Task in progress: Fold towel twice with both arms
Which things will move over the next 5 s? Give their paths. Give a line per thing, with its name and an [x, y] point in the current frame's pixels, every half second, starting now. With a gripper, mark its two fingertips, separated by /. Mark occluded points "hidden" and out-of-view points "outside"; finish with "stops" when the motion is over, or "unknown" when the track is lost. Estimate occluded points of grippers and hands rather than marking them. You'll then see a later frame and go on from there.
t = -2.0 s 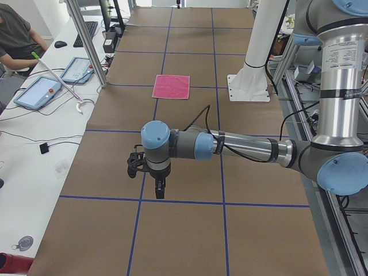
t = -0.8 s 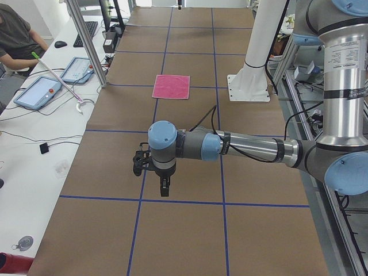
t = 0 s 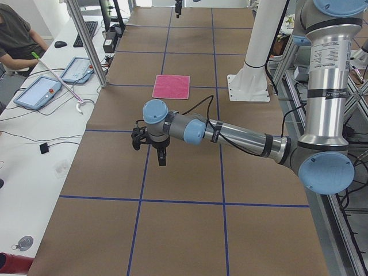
robot's left gripper: [163, 163]/[162, 145] [162, 135]/[160, 119] [166, 109]/[162, 95] [172, 99]/[167, 87] stops
robot's right gripper: [179, 19]/[181, 16] [181, 37]/[185, 36] [183, 54]/[190, 53] [186, 69]/[194, 67] [185, 75]/[192, 74] [185, 77]/[191, 75] [186, 77]/[191, 75] [186, 77]/[191, 76] [186, 77]/[190, 76] [188, 77]/[188, 77] [188, 75]/[188, 75]

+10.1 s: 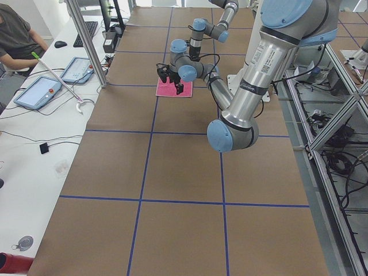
robot's left gripper: [178, 94]/[172, 84] [188, 96]/[182, 86] [192, 96]/[187, 89] [192, 97]/[188, 91] [193, 97]/[190, 93] stops

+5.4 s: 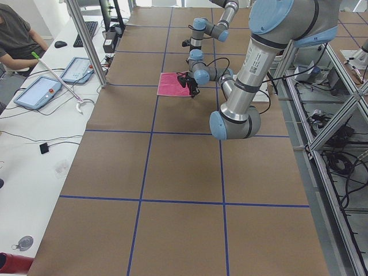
robot's left gripper: [193, 98]/[191, 95] [193, 98]/[191, 95] [193, 98]/[191, 96] [192, 96]/[192, 96] [192, 92]/[192, 92] [192, 88]/[192, 88] [195, 85]/[195, 84] [183, 84]/[182, 84] [173, 87]/[173, 87] [169, 90]/[169, 90] [166, 89]/[166, 89]
robot's right gripper: [192, 71]/[192, 71] [192, 71]/[192, 71] [192, 71]/[192, 71] [192, 71]/[192, 71] [191, 70]/[191, 70] [192, 68]/[192, 68] [193, 65]/[193, 65] [182, 63]/[182, 63] [174, 65]/[174, 65] [171, 67]/[171, 67] [171, 67]/[171, 67]

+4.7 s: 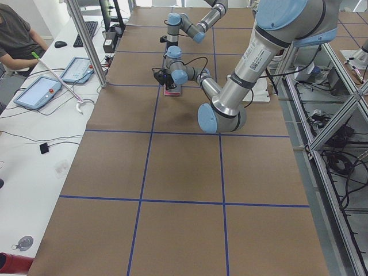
robot's left gripper: [167, 90]/[167, 90] [166, 90]/[166, 89] [166, 90]/[166, 89] [170, 92]/[163, 85] [170, 90]/[162, 81] [170, 90]/[161, 81] [170, 90]/[162, 81] [170, 90]/[162, 81] [170, 90]/[162, 81] [170, 89]/[162, 80] [170, 85]/[162, 76]
robot's right gripper: [171, 67]/[171, 67] [171, 68]/[171, 68] [170, 68]/[170, 68] [165, 69]/[170, 68] [167, 64]/[177, 62] [176, 67]/[184, 66] [175, 69]/[182, 69] [175, 71]/[181, 70] [177, 73]/[181, 72] [180, 73]/[180, 73] [183, 73]/[183, 73]

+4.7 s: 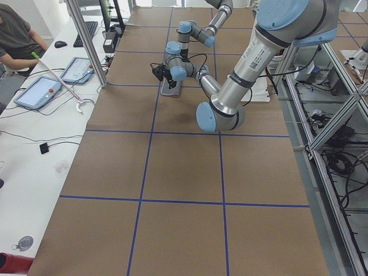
pink and grey towel: [171, 85] [178, 86] [185, 86] [191, 88] [193, 89] stops
robot's left gripper: [170, 88]/[162, 79] [170, 83]/[162, 73] [171, 81]/[162, 72] [171, 81]/[162, 72] [173, 83]/[165, 73] [180, 84]/[172, 74] [196, 89]/[189, 79] [206, 92]/[201, 84] [210, 93]/[206, 87] stops
robot's right gripper: [181, 73]/[181, 73] [189, 74]/[189, 74] [199, 79]/[199, 79] [205, 83]/[206, 83] [206, 84]/[208, 83] [194, 75]/[206, 73] [176, 62]/[187, 61] [171, 60]/[181, 59] stops

